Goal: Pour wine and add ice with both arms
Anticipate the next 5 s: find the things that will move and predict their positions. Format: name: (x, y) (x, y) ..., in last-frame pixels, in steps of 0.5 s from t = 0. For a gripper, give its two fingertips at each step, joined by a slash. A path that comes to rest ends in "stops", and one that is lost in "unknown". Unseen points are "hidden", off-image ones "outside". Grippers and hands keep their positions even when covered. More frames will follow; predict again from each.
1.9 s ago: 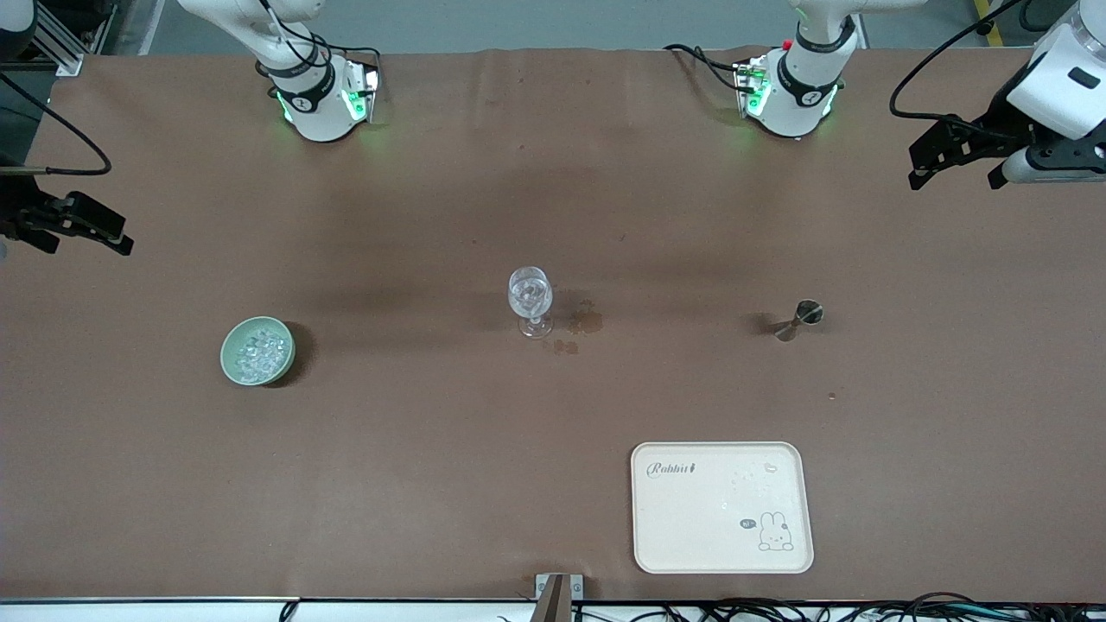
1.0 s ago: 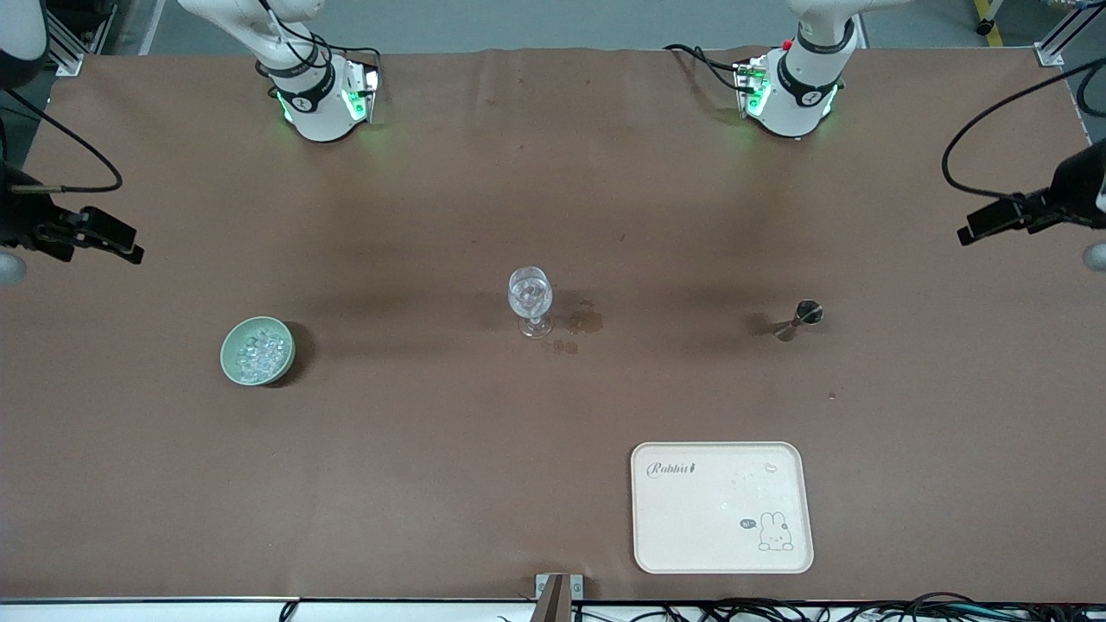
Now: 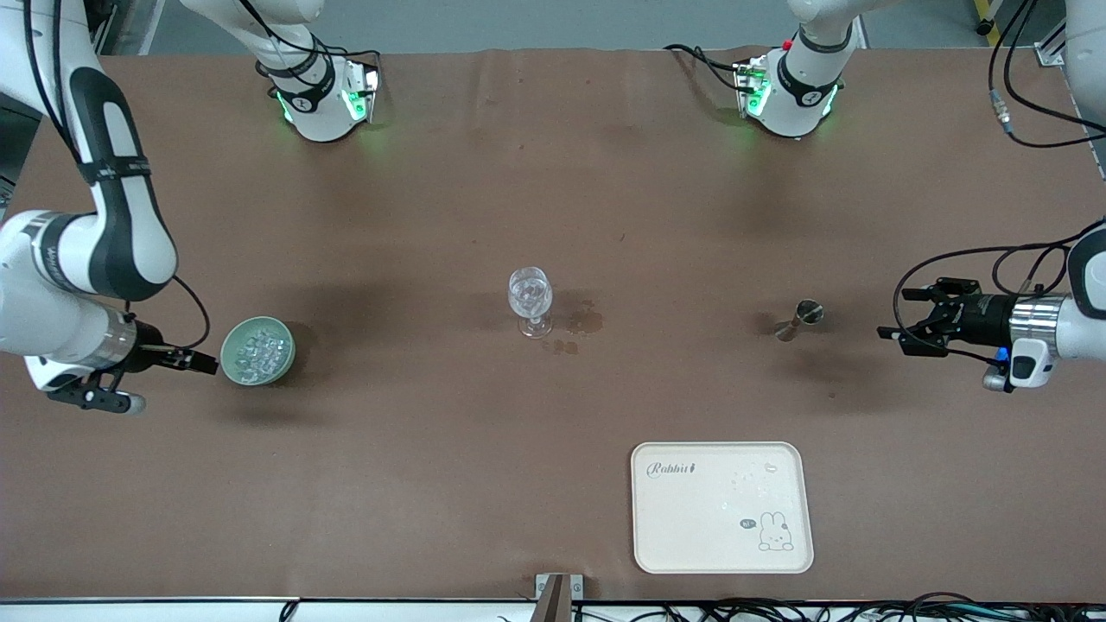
steel jigger: (800, 320) (800, 320) (800, 320) (800, 320) (800, 320) (798, 320) (786, 321) (744, 323) (681, 320) (624, 303) (573, 287)
clear ice cube: (251, 370) (251, 370) (251, 370) (251, 370) (251, 370) (248, 371) (221, 353) (188, 314) (179, 270) (144, 245) (134, 246)
robot's left gripper: (879, 332)/(900, 296) (839, 345)/(852, 309) (816, 349)/(827, 311) (794, 341)/(805, 307) (789, 333)/(797, 310) (787, 327)/(791, 314) (779, 327)/(782, 318) (734, 331)/(737, 321) (674, 331)/(677, 319) (617, 316)/(621, 304) (575, 304)/(579, 293)
robot's right gripper: (173, 360)/(213, 367) (212, 362)/(239, 370) (228, 366)/(251, 372) (233, 366)/(253, 372) (237, 369)/(253, 373) (241, 370)/(251, 373) (212, 350)/(223, 354) (178, 302)/(191, 306) (175, 258)/(189, 260) (140, 236)/(156, 237) (126, 237)/(143, 237)

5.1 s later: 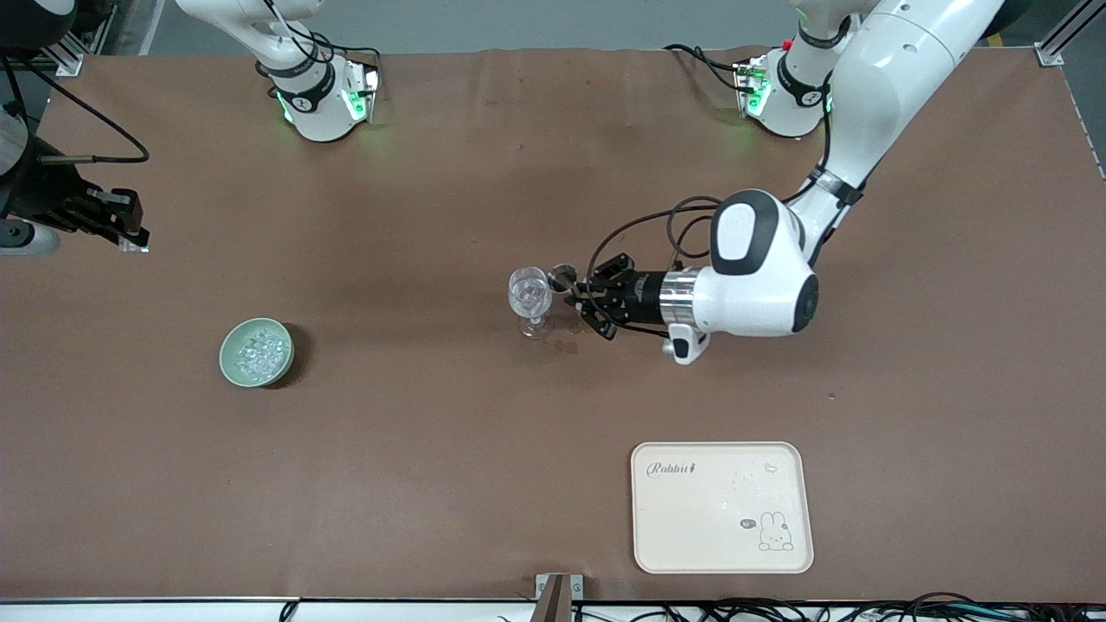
steel jigger: (563, 283) (556, 276) (550, 276) (546, 278) (543, 279) (540, 281) (539, 283) (542, 285) (547, 287) (565, 302) (640, 367)
clear ice cube: (133, 247) (124, 251) (124, 251) (124, 251) (124, 251) (124, 251) (124, 251) (132, 250) (144, 249) (185, 251) (334, 260)
robot's left gripper: (566, 300)/(569, 288) (560, 291)/(564, 280) (556, 293)/(559, 282) (559, 294)/(561, 283) (559, 295)/(561, 284) (558, 297)/(560, 286) (558, 297)/(560, 286) (562, 301)/(564, 290) (551, 290)/(553, 278) (571, 311)/(573, 298) (640, 386)/(640, 372)
robot's right gripper: (128, 240)/(145, 240) (119, 242)/(136, 242) (119, 243)/(136, 243) (119, 243)/(136, 243) (119, 243)/(136, 243) (119, 243)/(136, 243) (119, 243)/(135, 243) (119, 243)/(135, 243) (116, 243)/(132, 243) (174, 240)/(190, 240) (339, 258)/(354, 260)

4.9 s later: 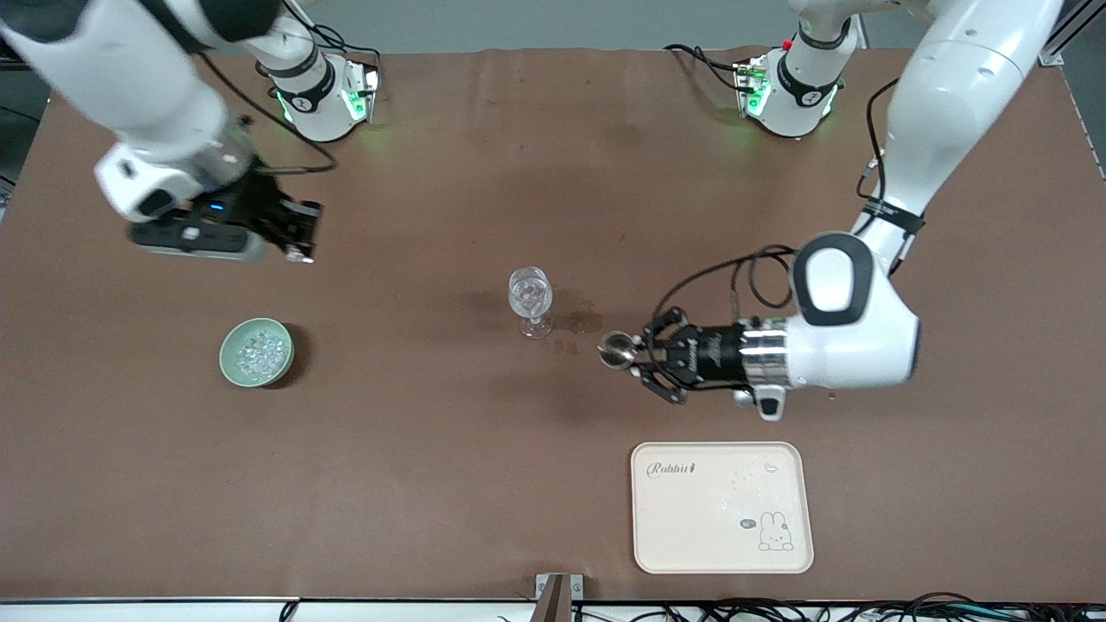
steel jigger: (617, 352) (723, 417) (752, 461) (763, 482) stops
clear ice cube: (299, 257) (457, 268) (507, 272) (529, 276) (531, 282) (531, 290) stops
robot's left gripper: (618, 366)/(619, 352) (714, 428)/(711, 414) (751, 471)/(747, 458) (758, 498)/(753, 487) (757, 496)/(751, 485) (766, 506)/(750, 476) (827, 501)/(808, 450) (852, 455)/(860, 409) (836, 412)/(876, 380) (865, 358)/(931, 347) (887, 300)/(961, 293)
robot's right gripper: (296, 250)/(312, 251) (452, 261)/(466, 262) (508, 268)/(521, 268) (523, 269)/(536, 269) (510, 272)/(544, 271) (495, 274)/(549, 273) (391, 309)/(449, 318) (188, 303)/(252, 317) (88, 250)/(153, 265) (48, 220)/(118, 227) (39, 221)/(113, 222)

